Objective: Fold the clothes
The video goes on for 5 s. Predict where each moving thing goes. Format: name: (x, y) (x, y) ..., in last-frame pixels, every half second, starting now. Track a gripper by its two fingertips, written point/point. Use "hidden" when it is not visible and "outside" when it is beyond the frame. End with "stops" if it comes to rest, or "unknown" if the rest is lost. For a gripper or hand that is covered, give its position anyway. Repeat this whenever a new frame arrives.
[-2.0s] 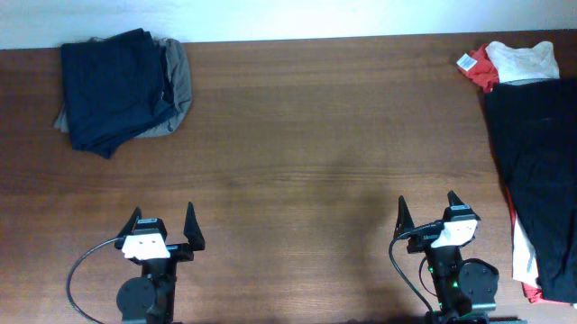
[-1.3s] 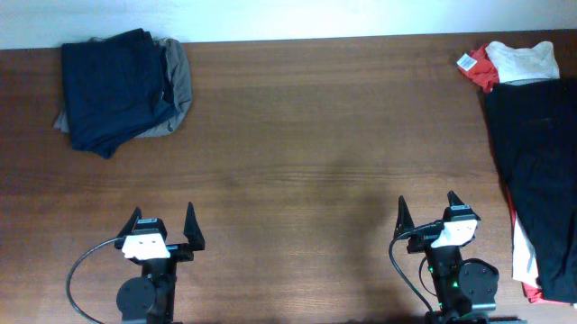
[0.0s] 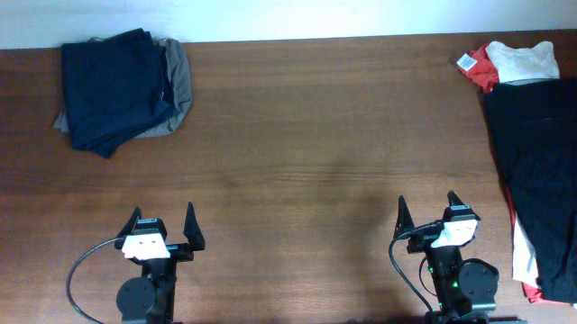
robot's right gripper: (402, 198)/(449, 193) (402, 198)/(449, 193) (402, 198)/(449, 193) (402, 198)/(449, 193) (395, 199)/(439, 192) (392, 211)/(425, 183) (437, 68)/(491, 72) (483, 92)/(531, 89) (490, 124)/(526, 112) (515, 121)/(516, 121) (543, 99)/(544, 99)

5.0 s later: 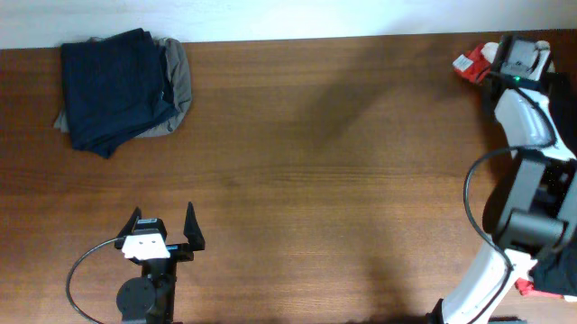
black shorts: (546, 176) (542, 172) (535, 174) (532, 175) (531, 165) (530, 151) (475, 133) (281, 166) (284, 168) stops
white printed T-shirt: (539, 167) (531, 171) (527, 171) (525, 171) stops
red T-shirt: (530, 175) (520, 177) (515, 177) (513, 177) stops
robot's right gripper: (543, 99)/(544, 99) (513, 92)/(513, 92) (483, 101)/(492, 101) (479, 100)/(505, 101) (490, 96)/(493, 96) (540, 67)/(541, 67) (453, 30)/(454, 30) (230, 139)/(263, 119) (377, 89)/(425, 92) (437, 107)/(437, 107) (434, 108)/(434, 108)

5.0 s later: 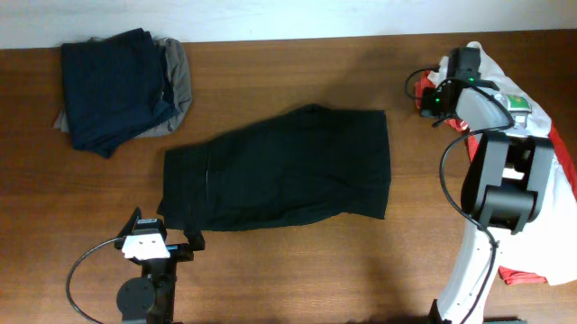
black shorts: (287, 171) (287, 171) (287, 171) (287, 171) (287, 171) (289, 173) (299, 179) (309, 182) stops
white printed T-shirt: (521, 171) (534, 175) stops
red T-shirt: (510, 177) (525, 179) stops
robot's right gripper: (434, 108)/(434, 108) (490, 125)/(501, 130) (474, 93)/(507, 114) (389, 149)/(420, 164) (373, 170)/(402, 180) (377, 182)/(377, 182) (409, 175)/(409, 176) (401, 172)/(444, 180) stops

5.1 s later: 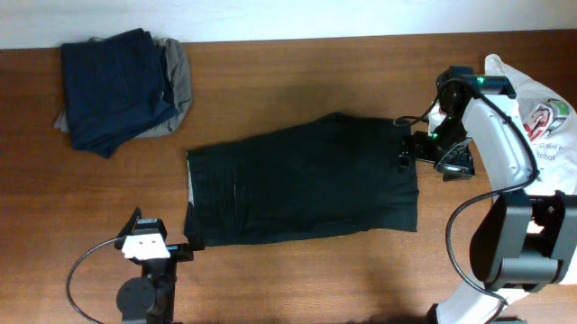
black shorts: (309, 182) (309, 182) (309, 182) (309, 182) (309, 182) (309, 182) (309, 182) (279, 180) (229, 178) (209, 176) (224, 180)
robot's left gripper: (140, 209)/(189, 204) (140, 209)/(189, 204) (161, 194)/(211, 205) (162, 177)/(212, 187) (157, 189)/(202, 184) (180, 213)/(219, 203) (191, 210)/(226, 199) (204, 212)/(204, 212) (147, 178)/(147, 178) (153, 150)/(154, 150) (199, 170)/(200, 170)
robot's right gripper: (400, 171)/(443, 179) (393, 168)/(433, 178) (405, 146)/(449, 156) stops

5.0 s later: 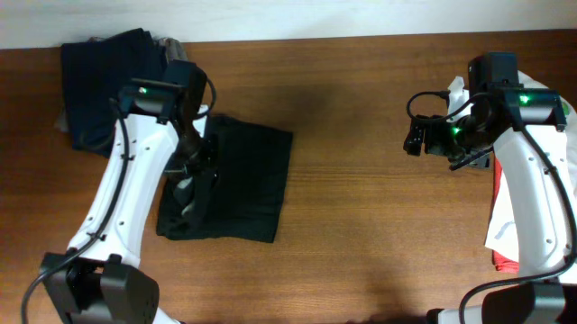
black shorts: (225, 180) (226, 180) (234, 176) (234, 176) (234, 176) (234, 176) (233, 176) (232, 176) (230, 176) (230, 174) (208, 144)
robot's left gripper: (202, 172)/(202, 172) (224, 177)/(227, 177) (214, 168)/(247, 166) (253, 184)/(253, 184) (276, 214)/(276, 214) (254, 176)/(284, 177) (130, 173)/(171, 155) (151, 191)/(181, 174) (185, 185)/(200, 177) (193, 174)/(193, 174) (187, 136)/(187, 136)

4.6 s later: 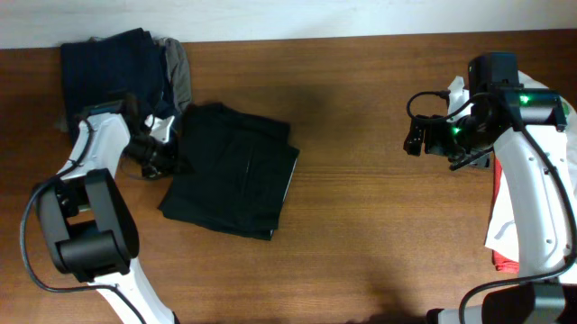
black shorts: (230, 172) (205, 139) (190, 110) (194, 105) (225, 127) (262, 151) (256, 153) (255, 155) (254, 154) (228, 142) (196, 119)
robot's left gripper: (195, 170)/(195, 170) (184, 127)/(184, 127) (166, 79)/(166, 79) (167, 86)/(167, 86) (198, 134)/(198, 134) (232, 171)/(258, 164) (179, 174)/(203, 158) (187, 179)/(211, 164) (198, 158)/(200, 157) (179, 138)/(179, 138) (165, 87)/(165, 87)

